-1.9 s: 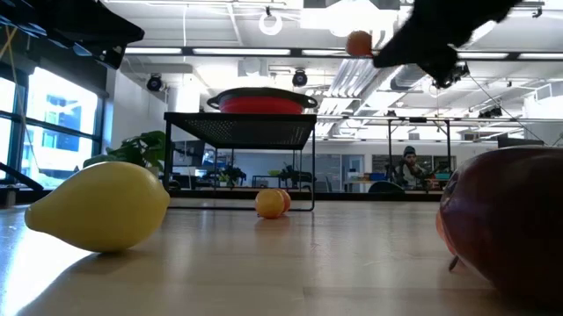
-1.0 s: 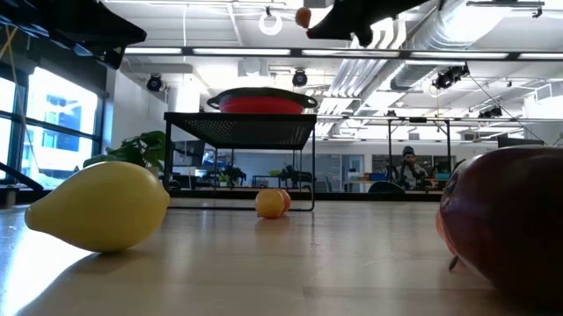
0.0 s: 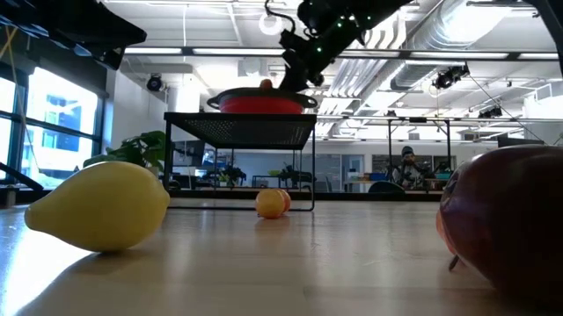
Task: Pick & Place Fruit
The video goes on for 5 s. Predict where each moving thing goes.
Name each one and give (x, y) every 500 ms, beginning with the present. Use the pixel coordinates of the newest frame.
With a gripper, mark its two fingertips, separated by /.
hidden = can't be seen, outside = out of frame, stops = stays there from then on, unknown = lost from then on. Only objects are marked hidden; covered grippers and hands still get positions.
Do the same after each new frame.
robot's left gripper: (144, 32)/(144, 32) (144, 32)/(144, 32) (148, 35)/(147, 35) (148, 35)/(147, 35) (148, 35)/(147, 35) (148, 35)/(147, 35) (148, 38)/(148, 38) (154, 44)/(154, 44) stops
robot's right gripper: (275, 97)/(275, 97) (282, 104)/(282, 104) (278, 101)/(279, 101) (281, 74)/(286, 74) (275, 74)/(275, 74) (292, 99)/(292, 99) (324, 73)/(324, 73) (354, 72)/(354, 72) (356, 83)/(356, 83) (359, 66)/(359, 66) (368, 46)/(368, 46)

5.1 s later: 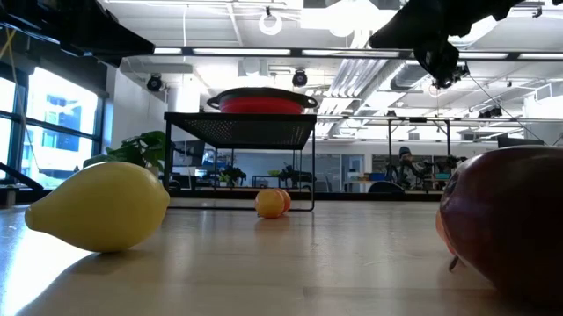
robot's left gripper: (154, 45)/(154, 45) (154, 46)/(153, 46) (154, 46)/(153, 46) (154, 46)/(153, 46) (152, 51)/(152, 51) (151, 53)/(151, 53) (150, 57)/(150, 57) stops
robot's right gripper: (369, 43)/(369, 43) (367, 53)/(367, 53) (429, 91)/(429, 91) (463, 96)/(445, 108) (512, 141)/(447, 161) (527, 186)/(461, 191) (527, 212)/(464, 211) (527, 222)/(464, 217) (535, 243)/(472, 231) (516, 239)/(477, 232) (517, 238)/(487, 234)

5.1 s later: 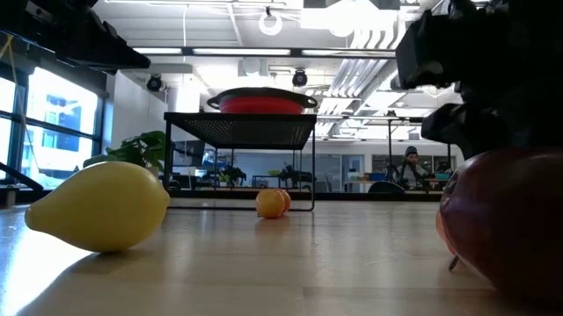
small red fruit with stem: hidden hidden (319, 30) (291, 27) (292, 43) (285, 69) (287, 80) (288, 83) hidden hidden hidden
robot's right gripper: (515, 229)/(486, 226) (409, 110)/(400, 119) (305, 21)/(307, 30) (282, 24)/(287, 29) (288, 41)/(293, 45) (280, 73)/(285, 75) (282, 80)/(288, 81) (283, 83)/(288, 84) (282, 86)/(291, 88) (296, 41)/(303, 46) (324, 12)/(327, 23)

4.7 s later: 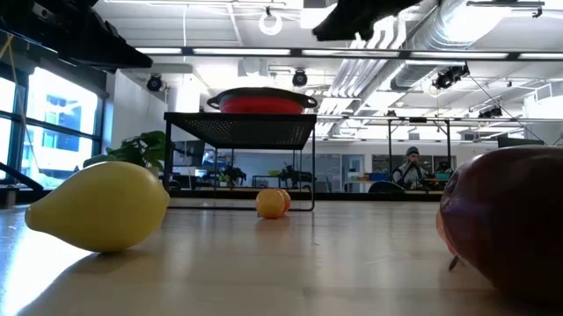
dark red apple: (528, 223) (528, 223) (528, 223) (528, 223) (528, 223) (528, 223) (528, 223) (528, 223) (528, 223) (521, 222) (515, 222)
robot's left gripper: (151, 60)/(151, 60) (151, 60)/(151, 60) (149, 59)/(149, 59) (142, 77)/(142, 77) (134, 95)/(134, 94) stops
robot's right gripper: (312, 31)/(316, 37) outside/(326, 13) outside outside outside outside outside/(422, 44) (542, 32)/(410, 109) outside/(428, 172) outside/(439, 219) outside/(437, 236)

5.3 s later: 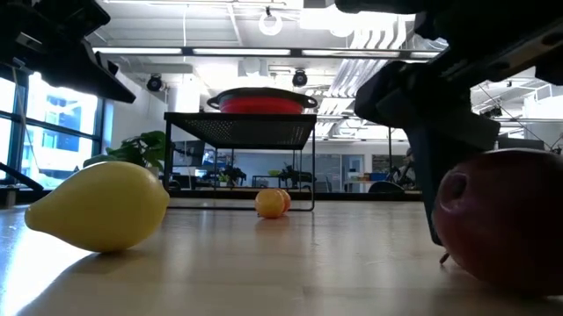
dark red apple: (513, 221) (440, 113) (364, 36) (281, 5) (267, 15) (269, 39) (271, 62) (273, 86) hidden hidden hidden
robot's left gripper: (133, 97)/(133, 97) (133, 98)/(132, 98) (132, 99)/(132, 99) (143, 97)/(143, 97) stops
robot's right gripper: outside/(444, 247) (535, 217)/(436, 214) outside/(311, 24) outside/(275, 11) (259, 13)/(264, 21) (272, 36)/(277, 38) (266, 77)/(270, 78) (265, 88)/(270, 88) (273, 82)/(281, 80) (301, 44)/(304, 45) (321, 40)/(321, 44)

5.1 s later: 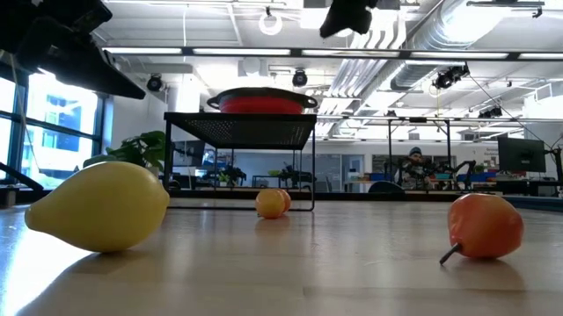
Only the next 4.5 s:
robot's left gripper: (145, 93)/(145, 93) (137, 94)/(137, 94) (136, 94)/(136, 94) (136, 94)/(136, 94) (136, 96)/(136, 95) (131, 105)/(131, 105) stops
robot's right gripper: (321, 31)/(322, 35) (353, 1)/(352, 4) (400, 44)/(400, 47) (412, 37)/(411, 40) outside (382, 7)/(382, 7) (418, 83)/(412, 89) (457, 68)/(408, 106) (504, 143)/(428, 158) (512, 228)/(433, 212)

